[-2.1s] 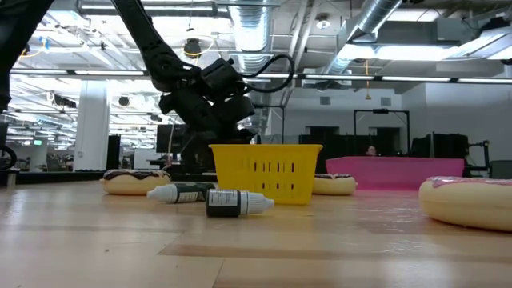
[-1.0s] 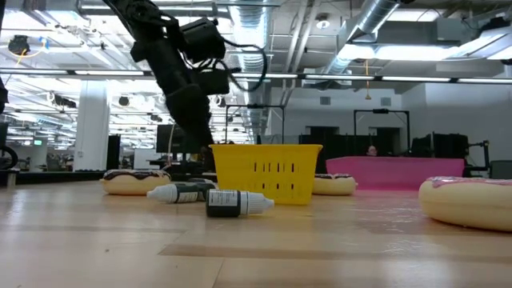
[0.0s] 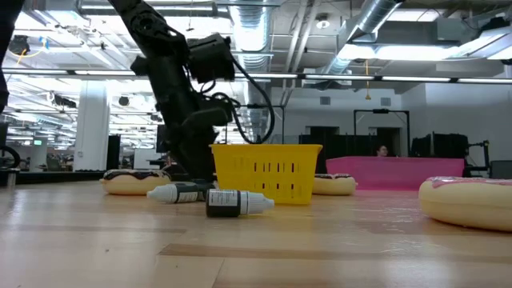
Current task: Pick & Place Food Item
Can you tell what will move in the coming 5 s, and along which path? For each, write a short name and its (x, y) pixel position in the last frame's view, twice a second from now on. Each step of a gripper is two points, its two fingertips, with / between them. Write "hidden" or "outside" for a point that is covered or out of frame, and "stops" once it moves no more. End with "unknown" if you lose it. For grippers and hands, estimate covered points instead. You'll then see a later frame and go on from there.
robot's left gripper: (203, 185)/(210, 184) (205, 190)/(208, 189) (231, 135)/(234, 132) (253, 143)/(257, 140) (248, 136)/(255, 131) (240, 113)/(247, 106) (230, 75)/(234, 70) (227, 71)/(228, 69) (226, 71)/(227, 70) (218, 63)/(219, 62) (212, 69)/(213, 68)
robot's right gripper: outside outside outside outside outside (350, 45)/(361, 59) (335, 112)/(336, 113) (334, 137)/(335, 137) (330, 167)/(330, 167) (322, 174)/(322, 174) (317, 172)/(317, 172)

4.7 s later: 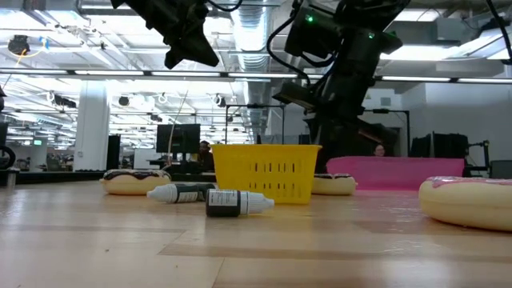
robot's left gripper: (217, 65)/(218, 63) (192, 85)/(193, 84) (147, 108)/(145, 97) (176, 95)/(155, 90) (181, 165)/(159, 169) (189, 164)/(168, 169) (195, 181)/(173, 187) (200, 183)/(180, 190) (197, 184)/(181, 189) (193, 195)/(177, 199) (194, 196)/(185, 199)
robot's right gripper: (311, 171)/(311, 171) (318, 149)/(318, 149) (315, 57)/(323, 66) (318, 34)/(335, 56) outside outside outside outside outside outside outside

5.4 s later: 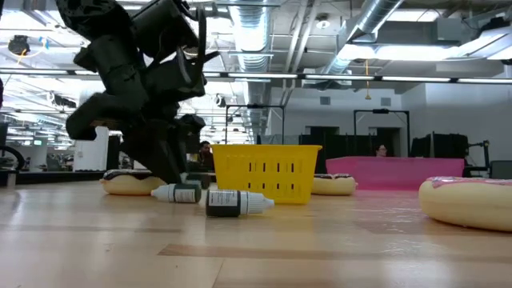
robot's left gripper: (184, 185)/(179, 186) (204, 124)/(202, 124) (249, 142)/(250, 142) (257, 150)/(258, 151) (252, 132)/(253, 132) (190, 110)/(182, 104) (160, 144)/(146, 141) (161, 173)/(147, 174) (166, 180)/(154, 181) (167, 182)/(155, 183) (172, 180)/(156, 180)

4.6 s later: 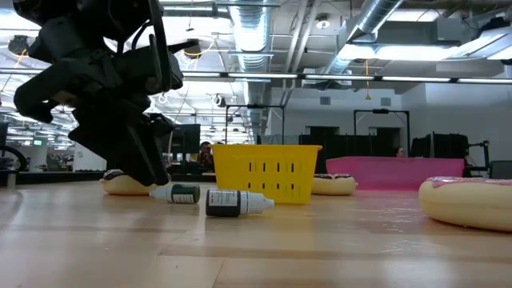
dark dropper bottle with white cap: (176, 194) (176, 194) (176, 194) (176, 194) (176, 194) (197, 191) (191, 190) (192, 190) (195, 190) (199, 190) (202, 190)
robot's left gripper: (165, 183)/(152, 183) (172, 180)/(155, 180) (167, 181)/(151, 180) (165, 192)/(149, 191) (165, 200)/(151, 200) (158, 186)/(158, 186) (161, 165)/(160, 164) (173, 171)/(182, 159) (183, 202)/(196, 194) (187, 139)/(193, 124) (199, 153)/(184, 153)

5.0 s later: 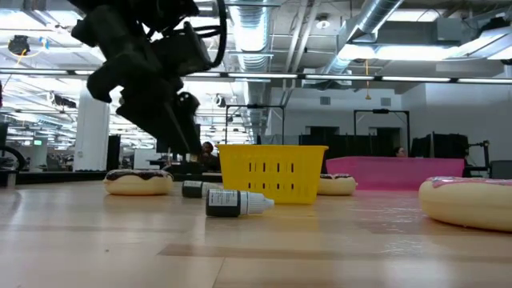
dark dropper bottle with white cap: (202, 190) (203, 190) (203, 190) (201, 158) (200, 134) hidden hidden hidden hidden hidden hidden
robot's left gripper: (199, 153)/(184, 153) (199, 180)/(187, 181) (204, 196)/(197, 199) (187, 190)/(185, 191) (228, 122)/(230, 122) (251, 156)/(253, 156) (250, 125)/(255, 122) (194, 47)/(171, 19) (239, 102)/(226, 84) (237, 157)/(232, 151) (239, 197)/(236, 198)

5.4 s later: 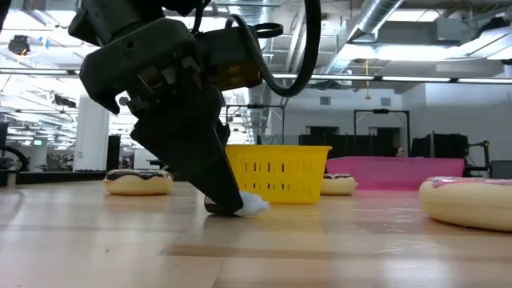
dark dropper bottle with white cap: (236, 202) (230, 189) (214, 122) (233, 61) hidden hidden hidden hidden hidden hidden hidden
robot's left gripper: (236, 210)/(231, 211) (232, 213)/(230, 212) (240, 109)/(239, 93) (241, 76)/(244, 72) (249, 120)/(251, 118) (254, 148)/(257, 145) (252, 128)/(256, 122) (213, 82)/(214, 72) (193, 55)/(195, 38) (188, 48)/(190, 29) (188, 48)/(190, 29)
robot's right gripper: outside outside outside outside outside/(361, 3) outside/(353, 14) (358, 6)/(375, 33) (467, 43)/(480, 74) (480, 139)/(477, 151) (470, 142)/(471, 158) (472, 159)/(472, 171)

